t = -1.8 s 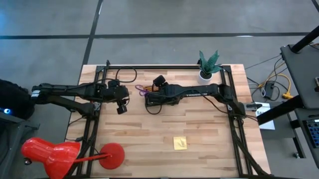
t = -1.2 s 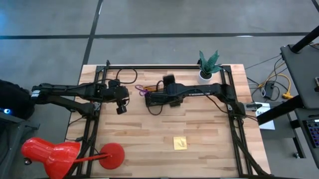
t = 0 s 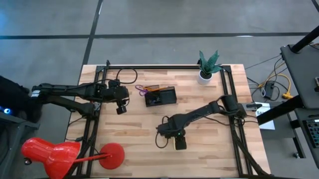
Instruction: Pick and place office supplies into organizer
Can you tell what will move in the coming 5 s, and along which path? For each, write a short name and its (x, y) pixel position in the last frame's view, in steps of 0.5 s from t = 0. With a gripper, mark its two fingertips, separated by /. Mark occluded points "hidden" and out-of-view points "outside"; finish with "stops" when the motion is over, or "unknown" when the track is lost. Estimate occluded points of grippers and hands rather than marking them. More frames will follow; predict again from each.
yellow sticky note pad: (180, 143) (179, 144) (175, 139) (173, 135) (171, 132) (170, 130) (170, 130) (170, 130) (167, 126) hidden hidden
robot's right gripper: (181, 141)/(180, 138) (177, 143)/(177, 140) (177, 140)/(177, 140) (169, 116)/(169, 116) (174, 122)/(174, 121) (172, 127)/(172, 121) (174, 129)/(174, 123) (174, 129)/(173, 127) (170, 126)/(170, 126) (171, 106)/(171, 106) (168, 90)/(168, 90)

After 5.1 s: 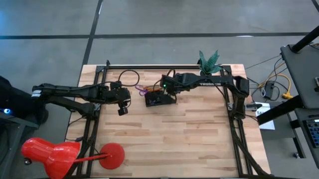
robot's left gripper: (130, 96)/(131, 99) (130, 96)/(131, 99) (130, 96)/(131, 99) (130, 96)/(131, 99) (130, 96)/(131, 100) (126, 99)/(126, 102) (118, 94)/(118, 97) (111, 91)/(110, 94) (113, 96)/(112, 99) (114, 97)/(113, 101) (116, 99)/(114, 102)
robot's right gripper: (169, 90)/(169, 90) (168, 92)/(168, 91) (168, 89)/(168, 89) (168, 90)/(169, 85) (158, 95)/(160, 90) (168, 94)/(170, 89) (189, 92)/(191, 87) (193, 91)/(194, 86) (204, 95)/(204, 91) (207, 96)/(206, 91) (203, 99)/(202, 95)

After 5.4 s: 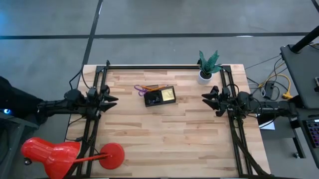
robot's left gripper: (118, 99)/(116, 103) (124, 109)/(123, 113) stops
robot's right gripper: (202, 100)/(201, 95) (209, 107)/(206, 102) (206, 112)/(204, 107) (206, 112)/(204, 107) (206, 112)/(204, 107) (207, 113)/(204, 108) (205, 108)/(204, 104) stops

